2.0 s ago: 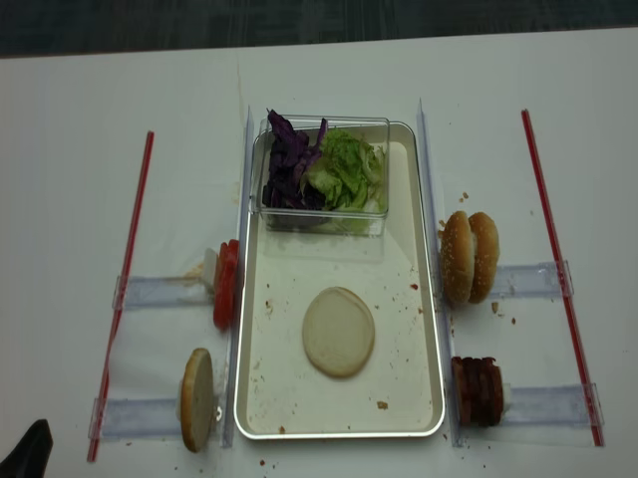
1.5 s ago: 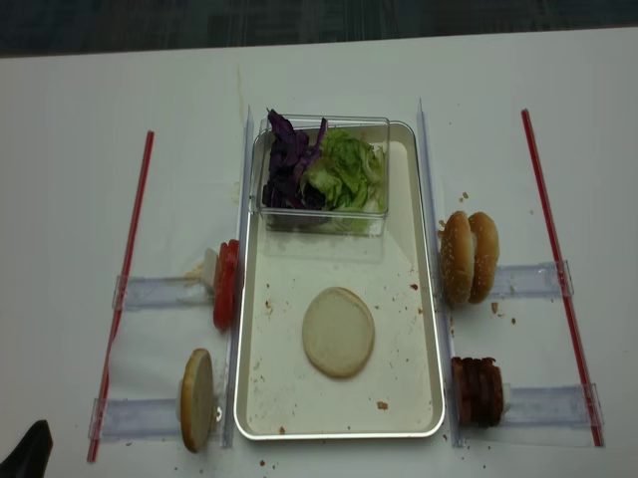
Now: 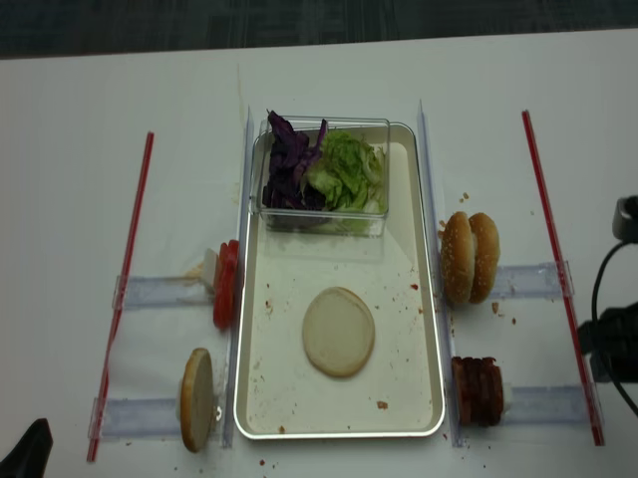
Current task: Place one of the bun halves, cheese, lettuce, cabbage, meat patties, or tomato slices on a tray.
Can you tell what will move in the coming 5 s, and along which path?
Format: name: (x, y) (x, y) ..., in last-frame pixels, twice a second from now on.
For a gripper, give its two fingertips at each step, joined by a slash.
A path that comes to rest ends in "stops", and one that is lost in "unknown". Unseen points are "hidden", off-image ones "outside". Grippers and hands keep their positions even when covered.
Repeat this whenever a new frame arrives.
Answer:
green lettuce leaf: (334, 169) (334, 169) (334, 169) (334, 169) (334, 169) (334, 169) (334, 169) (336, 173) (335, 165) (331, 142) (327, 119)
right gripper: (598, 381)/(636, 379) (573, 257)/(622, 255) (550, 160)/(594, 159) (485, 170)/(526, 161) (421, 179)/(459, 163) (358, 191)/(393, 171) (339, 177)/(371, 156) (332, 184)/(359, 166) (329, 179)/(350, 163) (331, 148)/(345, 138) (333, 117)/(340, 114)

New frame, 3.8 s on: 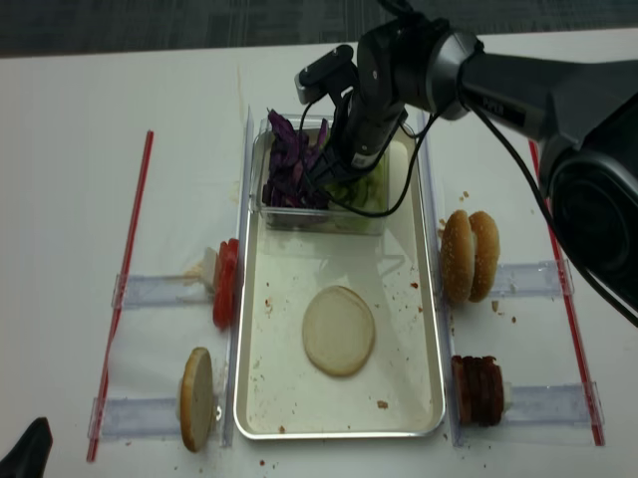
green lettuce leaf: (337, 176) (333, 153) (329, 130) (331, 121) (338, 127) (362, 159) (381, 207) (368, 244) (356, 281) (347, 308) (339, 334)
right gripper: (328, 193)/(352, 175) (330, 163)/(347, 150) (332, 132)/(342, 125) (336, 120)/(343, 116) (344, 127)/(351, 123) (371, 158)/(378, 154) (391, 206)/(400, 201) (378, 242)/(387, 237) (365, 278)/(374, 273) (353, 304)/(362, 299) (342, 329)/(351, 324)

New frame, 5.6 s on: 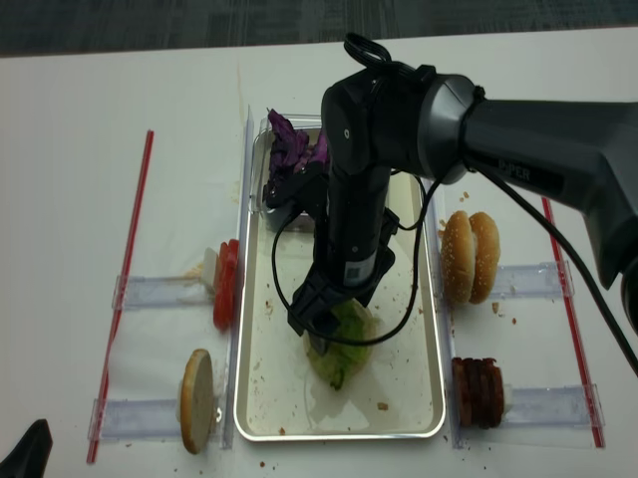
right gripper: (321, 353)/(364, 311) (321, 350)/(365, 307) (325, 248)/(378, 205) (374, 194)/(430, 155) (491, 126)/(555, 106) (541, 108)/(609, 101) (571, 180)/(622, 176) (614, 305)/(633, 303) outside outside outside

